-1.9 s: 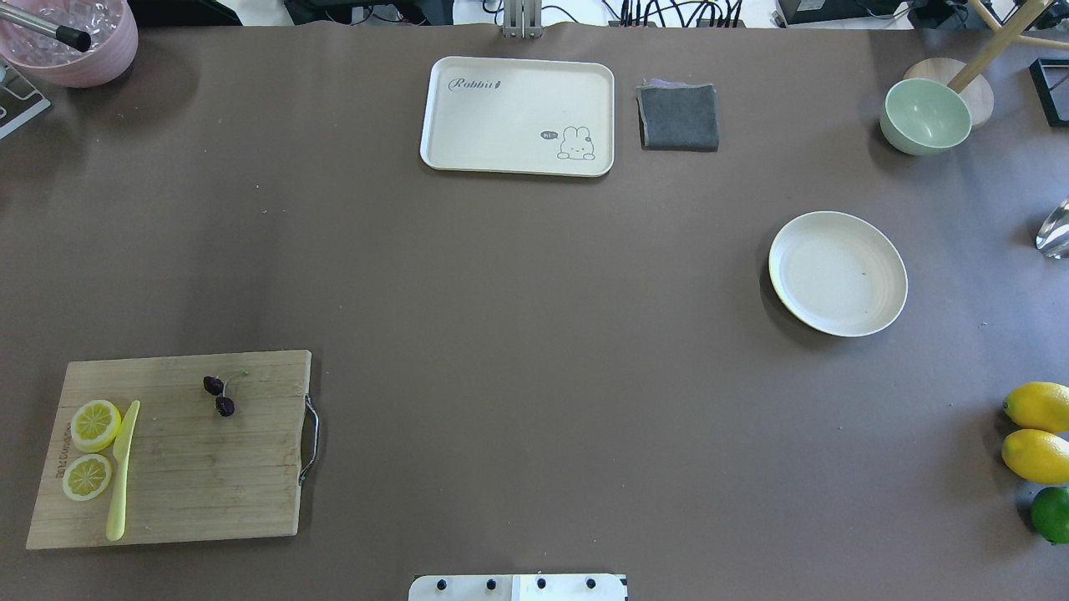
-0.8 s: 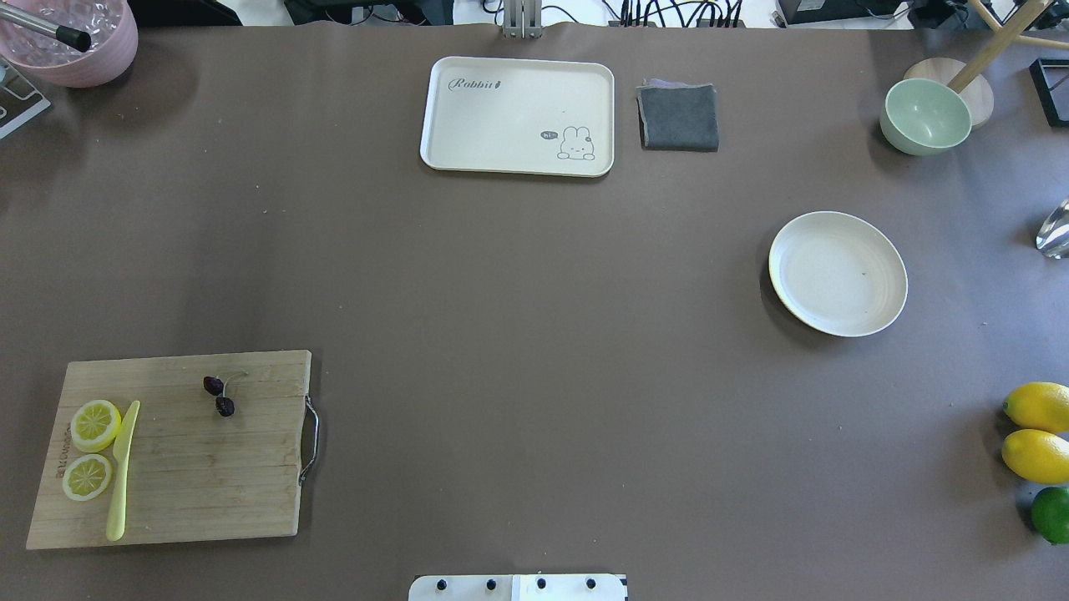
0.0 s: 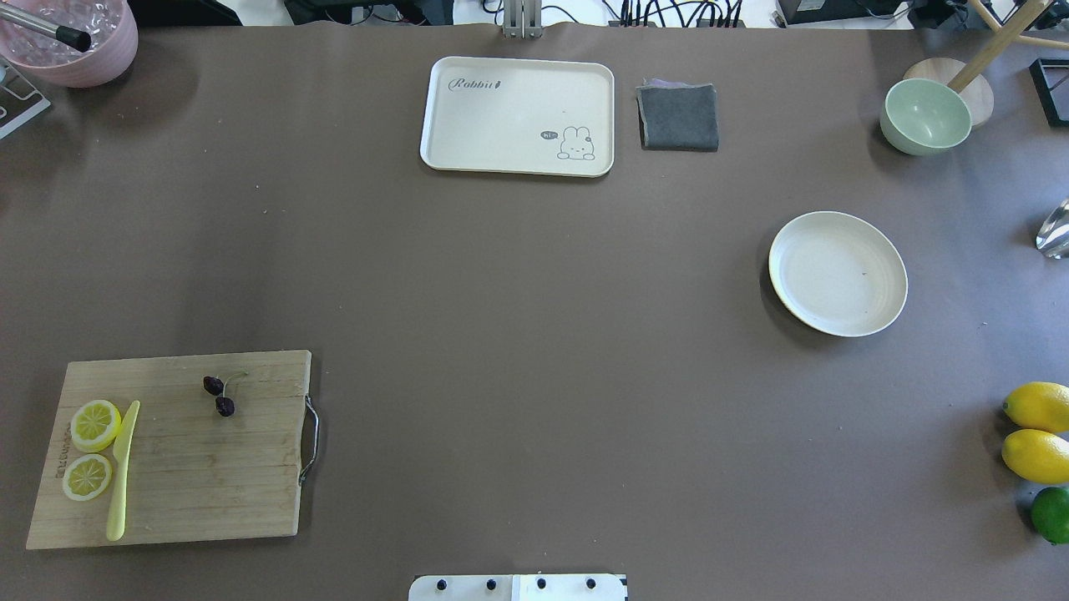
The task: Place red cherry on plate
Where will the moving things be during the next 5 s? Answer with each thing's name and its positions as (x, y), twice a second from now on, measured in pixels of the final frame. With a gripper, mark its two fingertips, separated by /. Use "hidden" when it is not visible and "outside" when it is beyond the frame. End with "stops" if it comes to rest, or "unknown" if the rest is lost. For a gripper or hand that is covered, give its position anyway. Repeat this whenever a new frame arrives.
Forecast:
round white plate: (839, 274) (839, 274) (839, 274) (839, 274) (839, 274) (839, 274) (839, 274) (829, 280) (819, 287) (755, 258) (633, 249)
robot's right gripper: outside outside outside outside (954, 221)/(1010, 218) (883, 259)/(937, 257) (872, 281)/(923, 278) (880, 281)/(898, 279) (880, 276)/(884, 276) (823, 248)/(825, 249) (697, 243)/(699, 244)

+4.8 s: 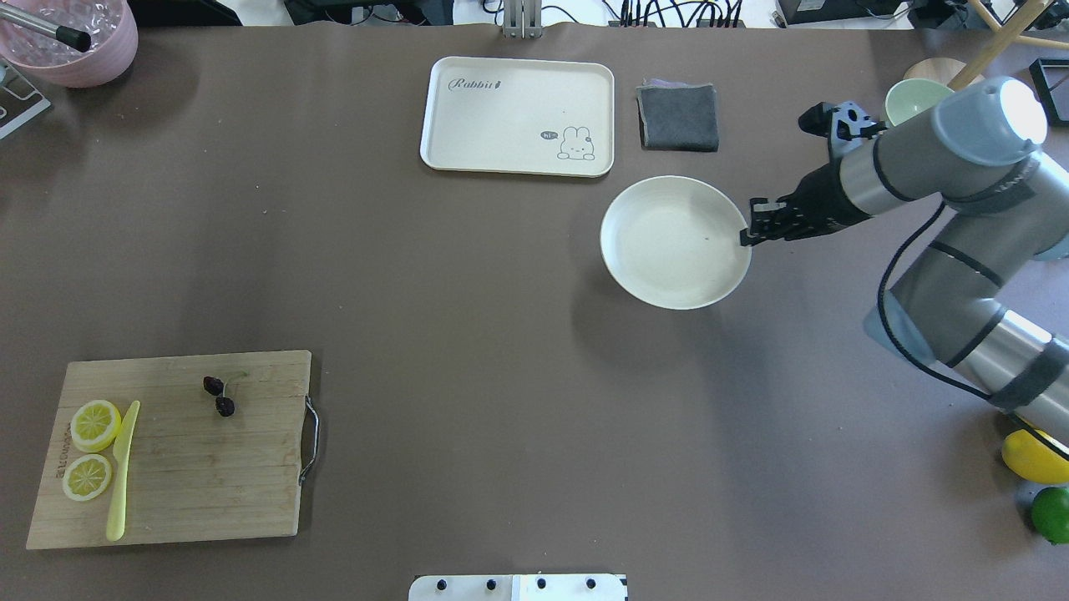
round white plate: (675, 242) (548, 263) (526, 271) (517, 277) (507, 283) stops
robot's left gripper: outside outside outside outside outside (74, 231)/(140, 215) (160, 317)/(234, 300) (218, 354)/(285, 337) (192, 367)/(257, 350) (188, 381)/(254, 365) (197, 402)/(263, 388)
robot's right gripper: (744, 240)/(747, 241) (616, 264)/(618, 264) (576, 280)/(579, 281) (564, 277)/(597, 281) (613, 230)/(669, 241) (720, 207)/(776, 213) (769, 211)/(824, 213) (776, 204)/(831, 207) (781, 198)/(836, 202) (782, 195)/(838, 199) (787, 191)/(843, 195)

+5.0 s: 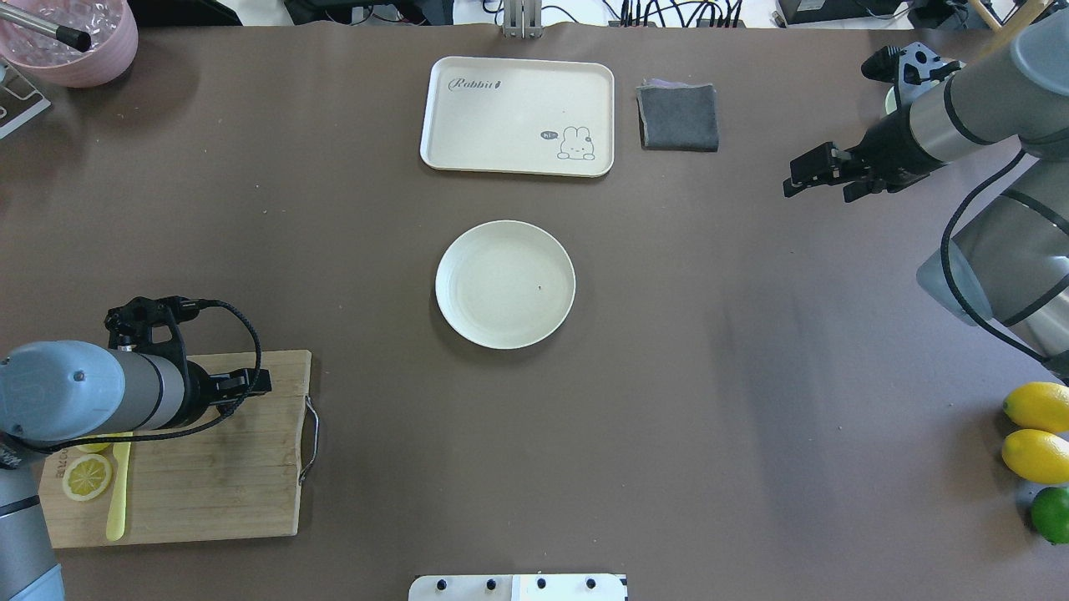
pair of dark red cherries: (219, 396) hidden (219, 396) (219, 396) (219, 396) (219, 395) (222, 383) (229, 346) hidden hidden hidden
robot's left gripper: (197, 401)/(262, 387) (210, 409)/(255, 401) (195, 416)/(240, 407) (198, 416)/(243, 407) (206, 418)/(250, 410) (216, 417)/(241, 412) (226, 407)/(233, 406) (218, 366)/(225, 365) (310, 320)/(316, 318) (425, 300)/(431, 299) (486, 295)/(492, 294)

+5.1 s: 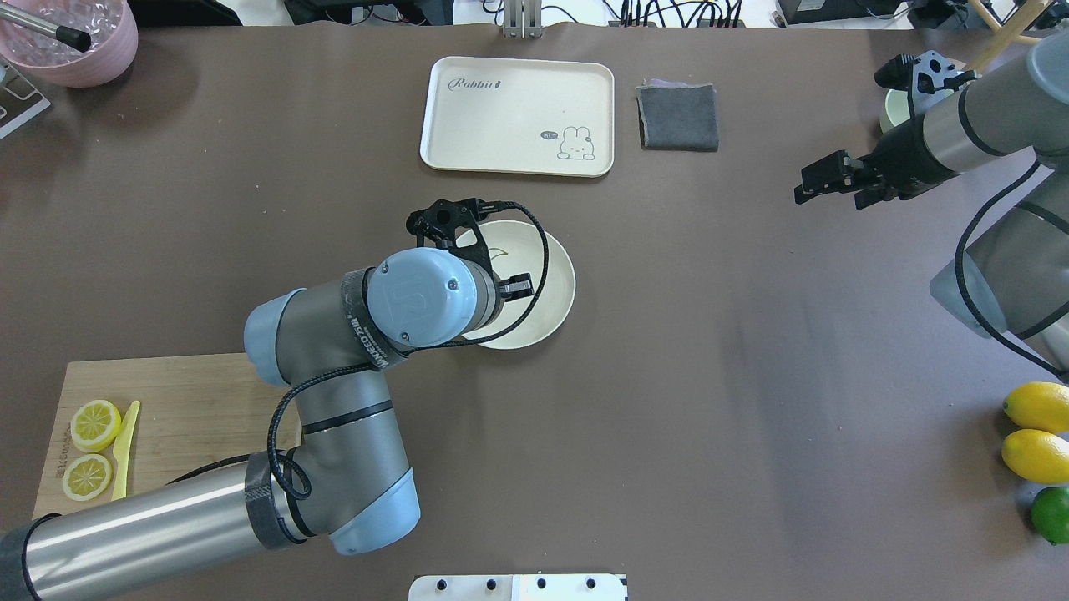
robot's left gripper: (491, 297)/(497, 295) (503, 300)/(509, 299) (475, 295)/(522, 284) (375, 230)/(439, 223) (233, 144)/(301, 139) (98, 115)/(168, 105) outside outside outside outside outside
robot's right gripper: (798, 198)/(854, 202) (798, 198)/(854, 202) (797, 199)/(854, 203) (816, 197)/(873, 202) (927, 184)/(990, 178) outside outside outside outside outside outside

